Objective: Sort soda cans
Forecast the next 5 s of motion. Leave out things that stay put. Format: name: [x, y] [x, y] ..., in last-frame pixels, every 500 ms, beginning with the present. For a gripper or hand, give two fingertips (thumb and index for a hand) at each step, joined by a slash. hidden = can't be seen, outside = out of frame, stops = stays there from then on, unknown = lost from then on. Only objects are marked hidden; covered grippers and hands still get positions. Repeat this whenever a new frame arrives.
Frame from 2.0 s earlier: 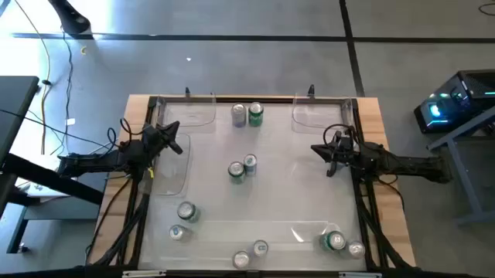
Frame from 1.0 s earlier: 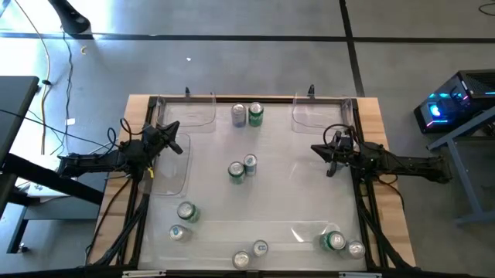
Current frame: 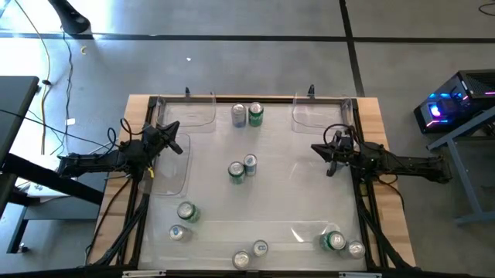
robot's right gripper: [312, 144]/[312, 144] [348, 120]/[348, 119] [323, 116]/[329, 107] [318, 149]/[323, 137] [326, 158]/[336, 150] [331, 167]/[342, 161] [310, 171]/[318, 164] [323, 167]/[327, 153] [330, 163]/[334, 148] [331, 161]/[338, 148] [326, 160]/[332, 146]

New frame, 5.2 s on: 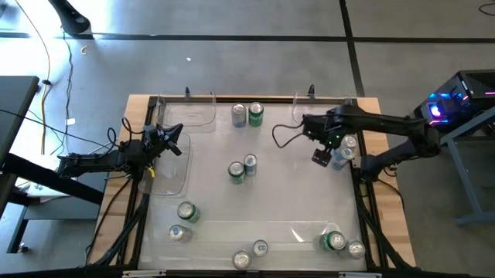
robot's right gripper: [320, 156]/[328, 143] [323, 164]/[335, 154] [327, 174]/[340, 162] [326, 186]/[334, 170] [339, 216]/[347, 198] [341, 237]/[349, 219] [331, 217]/[340, 198] [315, 169]/[329, 156] [318, 142]/[336, 136] [309, 138]/[325, 131] [267, 135]/[274, 119]

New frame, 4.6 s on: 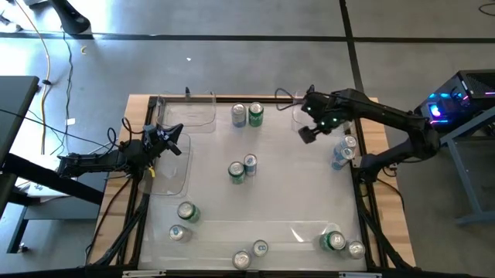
robot's right gripper: [304, 139]/[318, 130] [255, 131]/[260, 113] [239, 115]/[240, 98] [233, 115]/[233, 100] [233, 114]/[235, 100] [236, 112]/[238, 97] [246, 114]/[246, 97] [238, 115]/[240, 99] [246, 123]/[248, 106] [268, 157]/[268, 136] [267, 138]/[272, 119]

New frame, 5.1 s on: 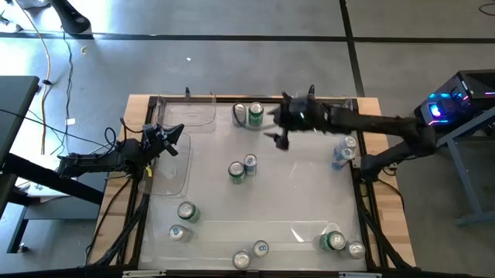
green soda can: [256, 114] [256, 114] [256, 114] [256, 115] [257, 115] [257, 115] [257, 114] [257, 114] [260, 111] [273, 97] [302, 88]
human hand: outside [279, 271]/[288, 255] [272, 261]/[281, 245] [271, 263]/[280, 248] [271, 266]/[278, 250] [270, 267]/[278, 252] [271, 267]/[279, 252] [271, 267]/[280, 252] [277, 268]/[287, 253] [307, 272]/[318, 257] [341, 272]/[356, 260]
robot's right gripper: [263, 130]/[266, 111] [254, 105]/[258, 90] [254, 111]/[257, 98] [254, 113]/[257, 100] [254, 112]/[257, 99] [253, 118]/[254, 105] [253, 116]/[254, 102] [257, 115]/[260, 101] [258, 115]/[260, 104] [272, 98]/[275, 85] [303, 88]/[312, 78]

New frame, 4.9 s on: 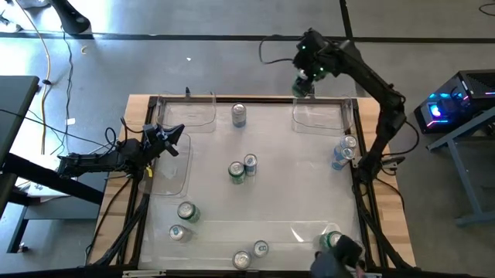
green soda can: [302, 84] [304, 104] stops
human hand: [343, 273]/[358, 261] [333, 269]/[347, 256] [331, 269]/[343, 257] [335, 271]/[349, 259] [338, 272]/[353, 260] outside outside outside outside outside outside
robot's right gripper: [300, 84]/[309, 74] [301, 103]/[310, 94] [298, 106]/[307, 97] [298, 108]/[309, 95] [304, 91]/[318, 78] [269, 138]/[273, 116] [241, 178]/[234, 157] [237, 177]/[230, 158] [239, 179]/[232, 161] [238, 178]/[233, 164] [235, 178]/[230, 164]

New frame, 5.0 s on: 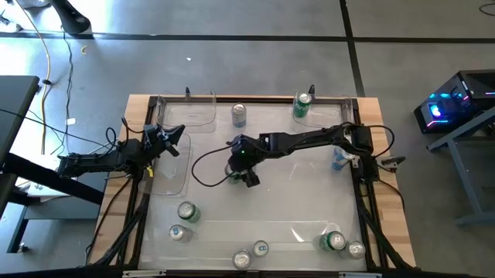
green soda can: [234, 173] [234, 156] [270, 128] [301, 110] [300, 111] stops
robot's right gripper: [235, 178]/[230, 164] [230, 172]/[226, 156] [277, 116]/[282, 100] [301, 109]/[311, 99] [296, 116]/[305, 107] [294, 119]/[304, 109] [295, 121]/[305, 111] [295, 122]/[305, 112] [296, 122]/[306, 112] [295, 121]/[304, 110] [294, 120]/[303, 109]

